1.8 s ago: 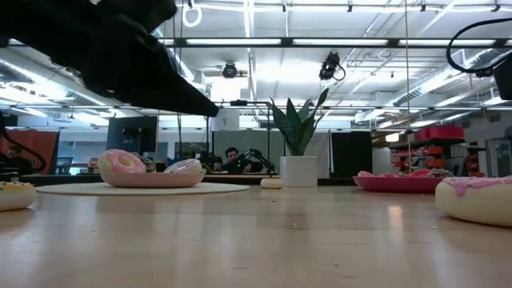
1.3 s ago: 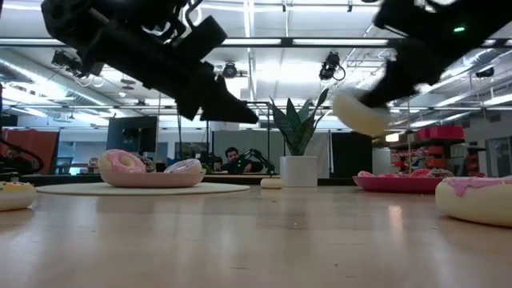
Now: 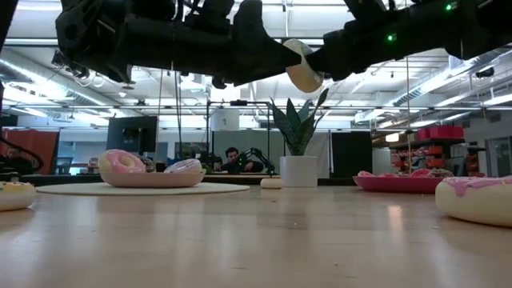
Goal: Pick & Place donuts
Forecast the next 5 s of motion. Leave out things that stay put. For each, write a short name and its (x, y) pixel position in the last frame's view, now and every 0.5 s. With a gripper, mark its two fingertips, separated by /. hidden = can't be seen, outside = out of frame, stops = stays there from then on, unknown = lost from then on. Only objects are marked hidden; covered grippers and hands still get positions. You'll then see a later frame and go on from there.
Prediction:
white iced donut with blue drizzle: (302, 66) (293, 59) (271, 78) (179, 133) (184, 141) (190, 150) (188, 157) (182, 162) (179, 162) stops
robot's left gripper: (287, 68)/(301, 60) (283, 69)/(295, 64) (268, 81)/(269, 82) (174, 130)/(175, 130) (180, 139)/(180, 138) (185, 150)/(185, 150) (184, 160)/(186, 158) (176, 170)/(182, 165) (171, 172)/(177, 171) (156, 143)/(161, 149) (154, 103)/(158, 113)
robot's right gripper: (299, 65)/(300, 64) (292, 55)/(293, 55) (305, 71)/(310, 67) (337, 107)/(337, 104) (338, 97)/(336, 95) (337, 95)/(335, 93) (337, 95)/(335, 93) (337, 95)/(335, 93) (337, 95)/(335, 93) (339, 97)/(336, 96) (347, 111)/(344, 110)

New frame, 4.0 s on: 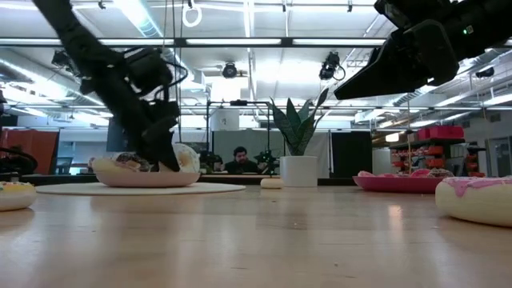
small teal iced donut: hidden hidden hidden hidden hidden hidden hidden hidden (0, 170) (140, 115) (219, 116)
robot's left gripper: (171, 172)/(177, 171) (156, 143)/(161, 149) (154, 103)/(158, 113) (78, 121)/(66, 121) outside outside outside outside outside (142, 96)/(142, 96) (225, 108)/(226, 108)
robot's right gripper: (337, 95)/(335, 93) (339, 97)/(336, 96) (347, 111)/(344, 110) (342, 107)/(339, 108) (341, 106)/(338, 108) (341, 106)/(338, 108) (342, 106)/(338, 108) (342, 106)/(338, 108) (342, 106)/(338, 107) (323, 102)/(313, 103) (270, 106)/(273, 111)

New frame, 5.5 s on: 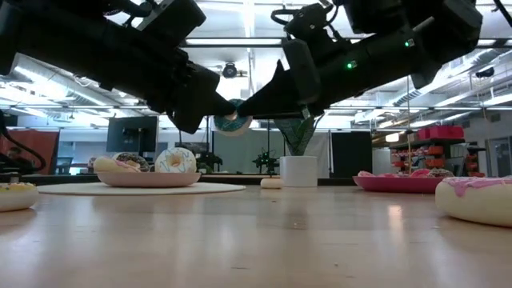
small teal iced donut: (233, 118) (275, 130) (334, 150) (393, 170) (396, 175) (378, 175) (362, 175) (360, 175) (357, 174) (364, 175) (359, 176)
robot's left gripper: (231, 107)/(232, 107) (231, 104)/(236, 108) (204, 88)/(216, 111) (203, 96)/(213, 116) (203, 97)/(212, 115) (206, 102)/(214, 120) stops
robot's right gripper: (239, 112)/(248, 116) (253, 128)/(253, 129) (397, 126)/(397, 126) (415, 168)/(416, 168) (380, 156)/(379, 155) (373, 167)/(373, 167) (363, 169)/(361, 168) (371, 168)/(349, 162) (361, 166)/(348, 162) (361, 165)/(360, 165) (363, 170)/(362, 170)

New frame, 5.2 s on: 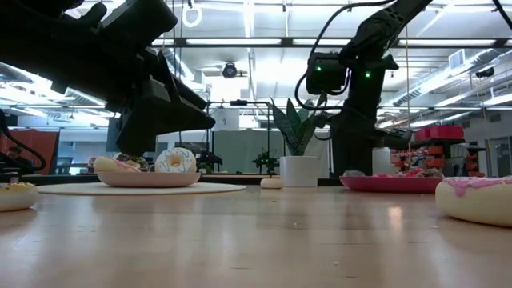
pink donut with white drizzle: (487, 201) (487, 201) (487, 201) (486, 199) (485, 196) (484, 193) (480, 194) (474, 196) (427, 162) (378, 125) (345, 99)
robot's left gripper: (205, 103)/(213, 121) (205, 103)/(213, 121) (214, 121)/(220, 139) (267, 146)/(271, 155) (267, 151)/(271, 158) (273, 162)/(276, 170) (278, 156)/(280, 168) (287, 147)/(289, 162) (314, 95)/(325, 96) (319, 89)/(331, 80) (321, 96)/(327, 91)
robot's right gripper: (356, 167)/(350, 165) (350, 141)/(337, 131) (355, 141)/(342, 136) (398, 153)/(390, 148) (409, 152)/(401, 148) (492, 167)/(461, 169) (495, 180)/(439, 176) (483, 195)/(450, 190) (356, 110)/(357, 109) (348, 96)/(349, 95) (343, 91)/(344, 89)

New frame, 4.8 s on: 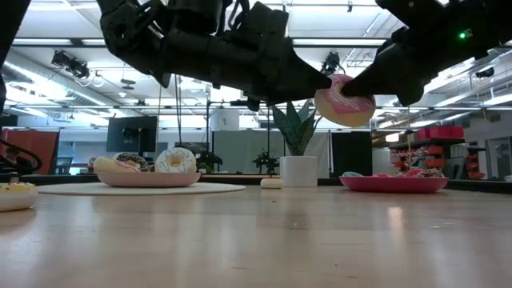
pink donut with white drizzle: (345, 100) (346, 97) (338, 99) (279, 119) (171, 130) (168, 151) (170, 154) (169, 158) (164, 160) (163, 154) (150, 161)
robot's left gripper: (322, 93)/(331, 85) (322, 96)/(330, 90) (326, 95)/(333, 85) (272, 108)/(272, 107) (157, 119)/(157, 119) (162, 143)/(162, 143) (162, 145)/(162, 146) (160, 147)/(162, 148) (155, 150)/(155, 151) (156, 139)/(156, 139) (141, 148)/(142, 148)
robot's right gripper: (343, 90)/(344, 89) (348, 86)/(349, 85) (345, 83)/(346, 81) (359, 67)/(362, 59) (373, 73)/(373, 66) stops

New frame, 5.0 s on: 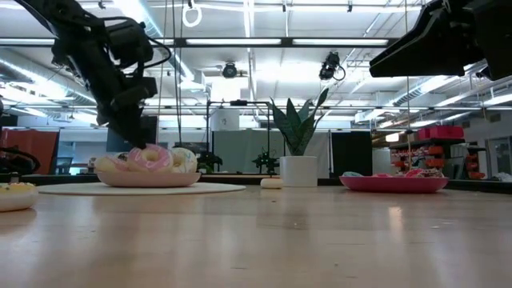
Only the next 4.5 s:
pink donut with white drizzle: (150, 161) (156, 161) (166, 163) (169, 164) (169, 164) (169, 164) (153, 152) (143, 153) (153, 159) (159, 161)
robot's left gripper: (141, 148)/(142, 148) (134, 131)/(140, 129) (81, 135)/(74, 134) (141, 126)/(135, 137) (173, 135)/(172, 155) (173, 148)/(173, 149) (145, 125)/(145, 125) (145, 126)/(145, 126) (153, 136)/(153, 136) (145, 147)/(149, 147)
robot's right gripper: (372, 70)/(371, 64) (361, 86)/(359, 82) (352, 99)/(350, 97) (341, 86)/(339, 85) (342, 88)/(340, 86) (343, 90)/(341, 88) (345, 93)/(343, 91) stops

